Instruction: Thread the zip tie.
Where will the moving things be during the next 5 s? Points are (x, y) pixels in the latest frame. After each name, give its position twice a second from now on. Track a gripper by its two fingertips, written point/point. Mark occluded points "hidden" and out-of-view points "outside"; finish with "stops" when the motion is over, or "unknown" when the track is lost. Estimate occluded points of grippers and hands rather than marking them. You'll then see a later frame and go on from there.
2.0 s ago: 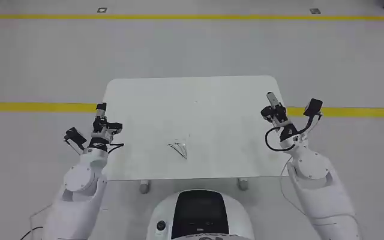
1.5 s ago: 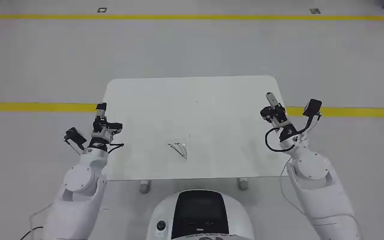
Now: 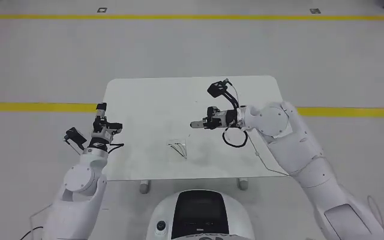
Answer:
robot's right gripper: (190, 126)/(208, 114) (186, 135)/(205, 125) (179, 150)/(198, 136) (171, 163)/(192, 149) (170, 159)/(192, 142) (167, 158)/(190, 138) (166, 159)/(190, 139) (164, 160)/(185, 137) (161, 161)/(182, 137) (161, 161)/(182, 137) (163, 163)/(184, 139)

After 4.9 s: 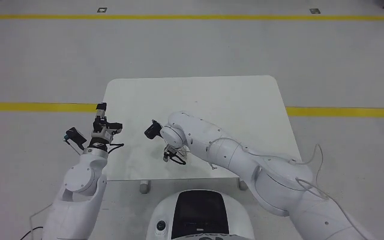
robot's right gripper: (163, 162)/(184, 139) (162, 161)/(183, 138) (162, 158)/(181, 136) (173, 148)/(173, 148) (174, 153)/(174, 152) (174, 158)/(176, 155) (174, 158)/(180, 150) (177, 154)/(178, 152) stops

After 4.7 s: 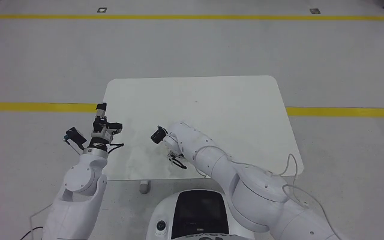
black zip tie: hidden hidden hidden (170, 140) (166, 134) (161, 124) (158, 120) (158, 119) (159, 115) (163, 112) (162, 112)
robot's right gripper: (178, 154)/(178, 153) (177, 151)/(177, 151) (175, 147)/(176, 147) (171, 143)/(171, 143) (170, 141)/(170, 141) (162, 126)/(162, 126) (157, 123)/(157, 123) (157, 123)/(158, 123) (158, 118)/(158, 118) (161, 114)/(161, 114) (160, 114)/(161, 114)

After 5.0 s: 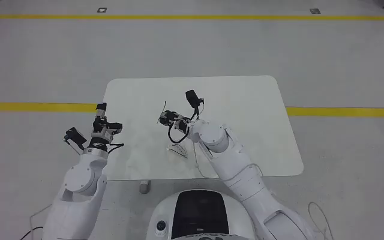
black zip tie: (162, 112) (160, 112) (158, 111) (161, 106) (163, 103) (163, 102) (154, 103) (150, 104) (148, 105) stops
robot's left gripper: (116, 125)/(102, 104) (116, 125)/(102, 104) (115, 120)/(103, 100) (103, 112)/(125, 110) (105, 108)/(140, 124) (105, 107)/(138, 130) (121, 102)/(145, 134) (124, 102)/(145, 134) (125, 100)/(145, 133) (135, 109)/(141, 120) (138, 111)/(142, 119)
robot's right gripper: (160, 114)/(161, 114) (156, 113)/(156, 113) (156, 112)/(157, 113) (160, 107)/(160, 107) (162, 104)/(162, 104) (161, 101)/(161, 101) (153, 104)/(153, 104) (149, 105)/(149, 105) (146, 106)/(146, 106) stops

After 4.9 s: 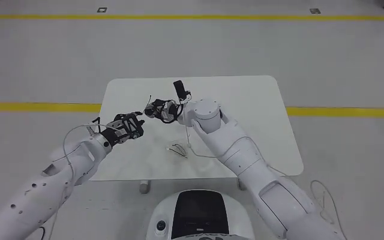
black zip tie: (147, 106) (146, 107) (145, 108) (145, 108) (143, 109) (141, 109) (135, 108) (133, 108) (131, 106) stops
robot's left gripper: (137, 110)/(142, 120) (138, 111)/(142, 118) (139, 113)/(141, 116) (140, 114)/(140, 115) (139, 114)/(139, 114) (135, 111)/(135, 111) (129, 109)/(130, 109) (128, 109)/(128, 109) (129, 110)/(129, 110) (124, 106)/(124, 105) (121, 110)/(121, 109)
robot's right gripper: (145, 106)/(145, 107) (143, 109)/(143, 109) (142, 109)/(143, 110) (142, 110)/(143, 110) (140, 98)/(152, 120) (146, 95)/(158, 122) stops

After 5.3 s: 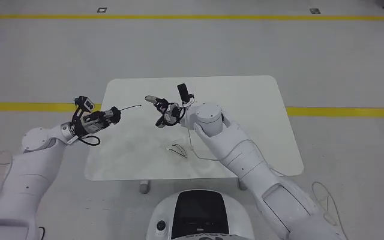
black zip tie: (128, 108) (132, 112) (138, 122) (140, 125) (144, 129) stops
robot's left gripper: (120, 112)/(120, 112) (123, 117)/(123, 117) (129, 126)/(128, 125) (132, 128)/(131, 128) (136, 132)/(136, 132) stops
robot's right gripper: (146, 95)/(158, 122) (146, 97)/(159, 122) (151, 104)/(162, 125) (154, 115)/(161, 133) (158, 118)/(159, 137) (161, 118)/(160, 135) (156, 125)/(156, 133) (157, 124)/(157, 130) (157, 125)/(157, 128) stops

